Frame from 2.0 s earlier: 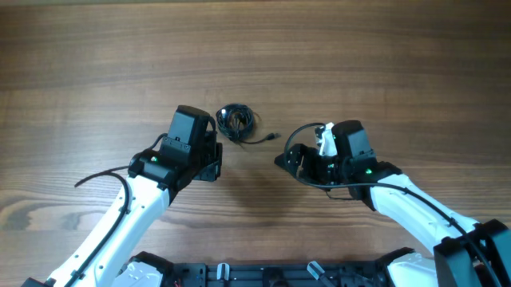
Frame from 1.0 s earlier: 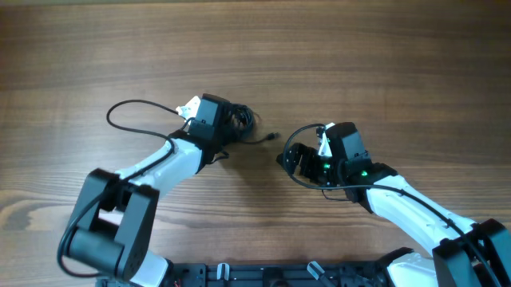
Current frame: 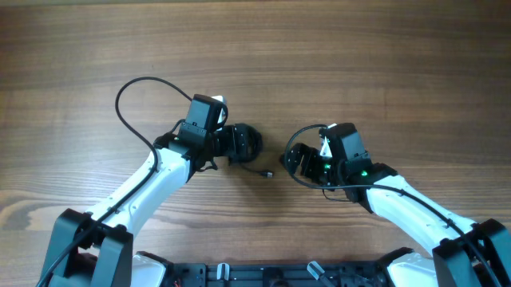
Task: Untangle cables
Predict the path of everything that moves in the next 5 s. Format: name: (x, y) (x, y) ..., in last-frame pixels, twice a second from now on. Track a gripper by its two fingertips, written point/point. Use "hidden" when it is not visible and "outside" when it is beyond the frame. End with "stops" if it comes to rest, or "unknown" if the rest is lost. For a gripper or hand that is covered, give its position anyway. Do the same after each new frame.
thick black cable: (247, 147) (245, 145) (241, 133) (245, 131) (253, 133) (255, 140) (256, 150) (258, 157) (252, 160) (249, 147) (239, 132)
thin black cable: (246, 144) (244, 143) (240, 134) (244, 133) (250, 137) (253, 143) (255, 152) (256, 160) (252, 163) (251, 152) (244, 136)
robot's left gripper: (215, 139)/(247, 136) (223, 139)/(229, 139) (223, 118)/(223, 118) (225, 121)/(225, 121) (242, 128)/(242, 128) (184, 120)/(184, 120) (216, 136)/(239, 135) (245, 141)/(245, 141) (218, 141)/(253, 150) (241, 140)/(241, 140) (214, 123)/(214, 123)
robot's right gripper: (282, 158)/(308, 171) (282, 158)/(308, 172) (259, 146)/(270, 152) (245, 136)/(251, 150) (251, 136)/(253, 143) (258, 143)/(259, 143) (260, 155)/(260, 155) (259, 163)/(259, 163) (258, 162)/(258, 161) (260, 165)/(261, 165) (281, 158)/(290, 163)

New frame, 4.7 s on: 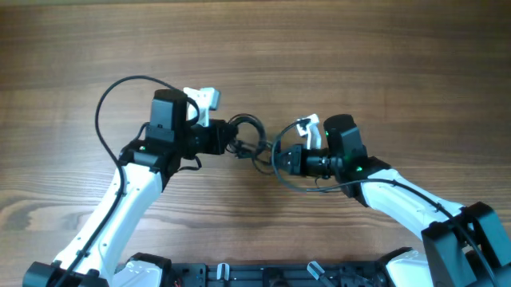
thick black cable: (249, 139) (232, 127) (239, 130) (241, 130) (246, 133) (255, 137) (252, 138) (255, 138) (267, 132) stops
thin black cable: (252, 144) (239, 131) (244, 132) (248, 132) (252, 134) (256, 140) (257, 140) (259, 139) (273, 144) stops
robot's left gripper: (235, 129)/(235, 129) (211, 122)/(211, 122) (228, 128)/(228, 128) (236, 134)/(236, 134) (227, 126)/(227, 126) (238, 139)/(238, 139) (232, 131)/(232, 131) (244, 139)/(244, 139) (250, 141)/(256, 147) (245, 129)/(255, 131) (253, 133)/(253, 133)
robot's right gripper: (274, 160)/(274, 160) (273, 151)/(297, 164) (264, 133)/(271, 145) (320, 106)/(319, 113) (273, 133)/(286, 128) (316, 114)/(338, 130) (288, 121)/(314, 119) (263, 146)/(276, 126) (267, 122)/(267, 122) (272, 118)/(272, 118) (273, 124)/(274, 124)

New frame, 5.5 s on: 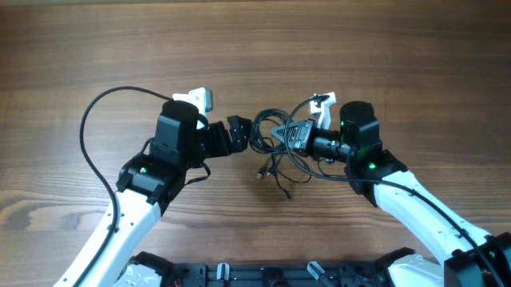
thick black cable: (271, 139) (270, 145) (261, 146) (247, 124) (235, 108) (237, 110) (244, 115) (241, 139) (237, 148) (233, 148) (232, 147)
thin black cable: (277, 152) (276, 158) (269, 156) (253, 130) (242, 111) (244, 112) (249, 116) (247, 132) (244, 139) stops
robot's left gripper: (216, 128)/(250, 122) (241, 124)/(267, 133) (258, 134)/(258, 134) (216, 103)/(216, 103) (215, 104)/(216, 104) (223, 111)/(223, 111) (226, 111)/(227, 111) (228, 111)/(229, 110) (195, 132)/(227, 114) (132, 154)/(145, 118) (129, 165)/(141, 127)
robot's right gripper: (274, 131)/(274, 132) (268, 142)/(268, 142) (263, 151)/(264, 151) (278, 118)/(295, 120) (282, 123)/(300, 135) (283, 122)/(301, 134) (283, 125)/(291, 132) (264, 130)/(273, 134) (266, 139)/(286, 143) (230, 147)/(249, 137) (196, 164)/(207, 149)

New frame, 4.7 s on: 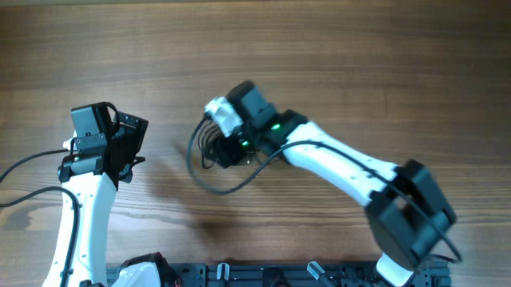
thick black cable: (232, 147) (232, 147) (232, 147) (232, 147) (230, 140) (228, 130) (242, 113) (269, 107) (299, 103) (315, 101) (310, 104)
thin black cable: (240, 139) (241, 138) (241, 138) (241, 138) (237, 138) (231, 139) (241, 127) (263, 123) (287, 119) (301, 118) (298, 120)
robot's left gripper: (127, 161)/(139, 124) (129, 166)/(141, 128) (129, 166)/(141, 129) (130, 167)/(141, 129) (130, 168)/(142, 130) (182, 137)/(209, 122) (209, 147)/(240, 141) (215, 150)/(244, 144) (229, 134)/(256, 127) (273, 124)/(297, 113) (287, 125)/(298, 119)
robot's right gripper: (206, 155)/(220, 141) (194, 161)/(205, 146) (199, 163)/(208, 152) (200, 163)/(208, 155) (210, 140)/(210, 140) (211, 114)/(212, 114) (220, 98)/(221, 98) (330, 28)/(331, 27) (328, 35)/(329, 34) (324, 43)/(325, 42) (314, 69)/(314, 69)

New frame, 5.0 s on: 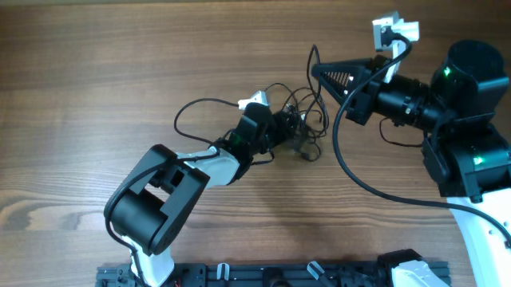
thick black cable: (310, 104) (294, 104) (283, 103) (285, 105) (290, 109) (295, 112) (295, 112) (295, 112) (295, 112) (296, 112) (298, 114)
thin black cable: (298, 120) (278, 119) (262, 118) (255, 118) (249, 119) (244, 120) stops
robot's left gripper: (287, 125)/(298, 119) (266, 122)/(267, 121) (250, 122)/(251, 120) (225, 122)/(226, 119) (213, 124)/(216, 118) (210, 124)/(218, 111) (203, 121)/(218, 96) (202, 90)/(237, 82) (232, 97)/(268, 97) (253, 123)/(254, 123) (249, 125)/(249, 125)
robot's right gripper: (314, 69)/(314, 69) (315, 85)/(315, 85) (322, 83)/(322, 82) (335, 84)/(335, 84) (397, 107)/(397, 107) (374, 107)/(403, 118) (362, 104)/(405, 120) (355, 96)/(396, 113) (340, 94)/(377, 114) (311, 98)/(345, 116) (292, 89)/(310, 98)

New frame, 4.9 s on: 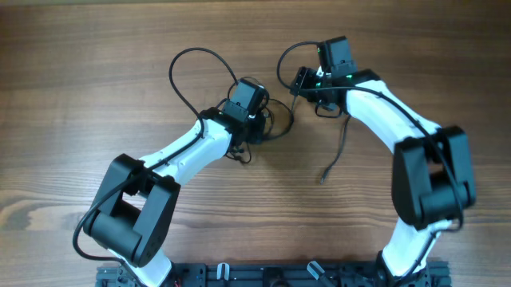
thick black cable: (298, 113) (310, 116) (365, 117) (417, 146) (404, 150) (391, 153) (387, 151) (424, 124) (436, 120) (496, 119) (501, 132)
thin black cable: (248, 121) (228, 121) (190, 132) (170, 158) (187, 157) (205, 156) (220, 155) stops
robot's left gripper: (250, 124)/(250, 124) (204, 118)/(205, 118) (155, 129)/(155, 129) (144, 123)/(144, 123) (219, 115)/(224, 113) (218, 115)/(228, 112) (217, 117)/(228, 113) (215, 121)/(229, 117) (211, 124)/(233, 117) (213, 125)/(229, 120) (209, 127)/(234, 118)
robot's right gripper: (293, 85)/(315, 95) (353, 62)/(353, 62) (489, 78)/(490, 78) (453, 81)/(453, 81) (373, 115)/(404, 133) (362, 151)/(388, 157) (407, 115)/(407, 115) (428, 106)/(454, 113) (471, 95)/(471, 95) outside outside

